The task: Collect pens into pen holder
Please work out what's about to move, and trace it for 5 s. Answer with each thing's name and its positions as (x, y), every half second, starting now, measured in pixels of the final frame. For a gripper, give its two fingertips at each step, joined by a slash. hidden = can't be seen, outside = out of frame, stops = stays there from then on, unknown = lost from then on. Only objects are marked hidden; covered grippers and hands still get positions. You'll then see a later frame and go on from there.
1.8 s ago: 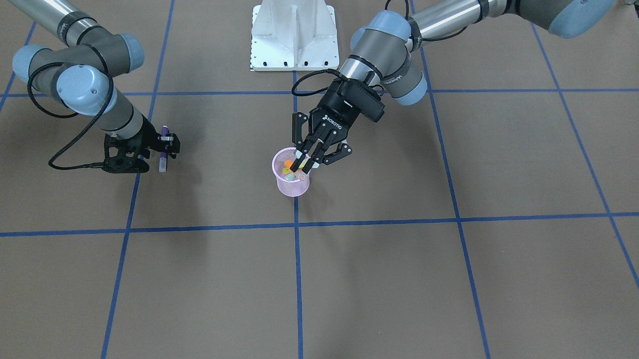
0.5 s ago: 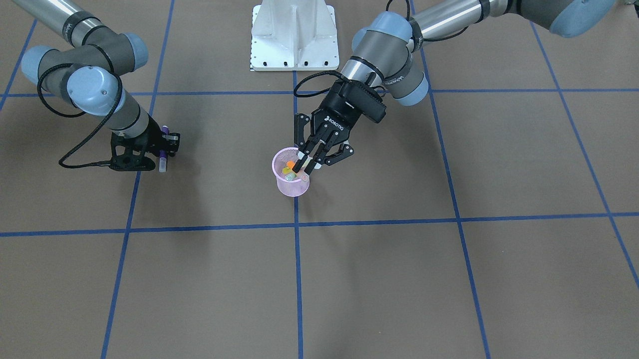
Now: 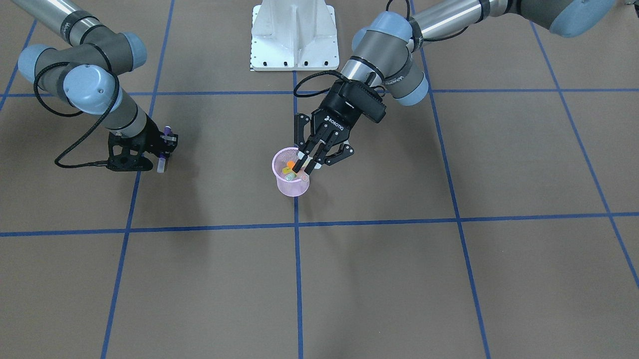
purple pen: (164, 150) (153, 157) (150, 159) (149, 158) (150, 157) (150, 155) (149, 153) (168, 157) (193, 162) (236, 157) (263, 157)
robot's left gripper: (301, 178)/(295, 174) (303, 179)/(296, 175) (300, 177)/(293, 173) (298, 177)/(292, 173) (297, 176)/(291, 172) (300, 172)/(278, 159) (304, 163)/(269, 138) (334, 180)/(293, 161) (403, 182)/(359, 171) (427, 182)/(385, 175) (433, 184)/(391, 177)
robot's right gripper: (169, 156)/(163, 156) (160, 161)/(154, 161) (154, 164)/(147, 165) (153, 162)/(146, 163) (155, 161)/(147, 162) (152, 160)/(144, 161) (152, 156)/(144, 158) (162, 156)/(153, 160) (195, 163)/(187, 168) (253, 153)/(246, 157) (271, 159)/(263, 162)

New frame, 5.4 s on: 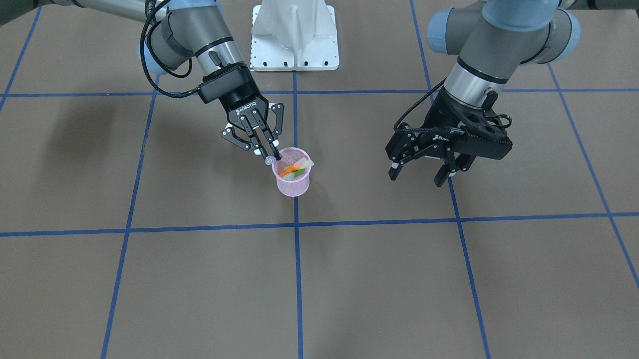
purple pen: (274, 160) (279, 167) (285, 174) (290, 179) stops
robot's left gripper: (434, 185)/(392, 179) (434, 186)/(392, 179) (434, 187)/(392, 181) (433, 187)/(392, 181) (448, 185)/(405, 178) (510, 174)/(462, 166) (558, 171)/(510, 166) (592, 176)/(546, 175) outside/(600, 158) outside outside
robot's right gripper: (279, 161)/(271, 165) (281, 164)/(274, 167) (285, 164)/(277, 167) (296, 154)/(268, 167) (295, 136)/(258, 155) (214, 145)/(171, 158) (146, 173)/(105, 175) (84, 194)/(40, 190) outside outside outside

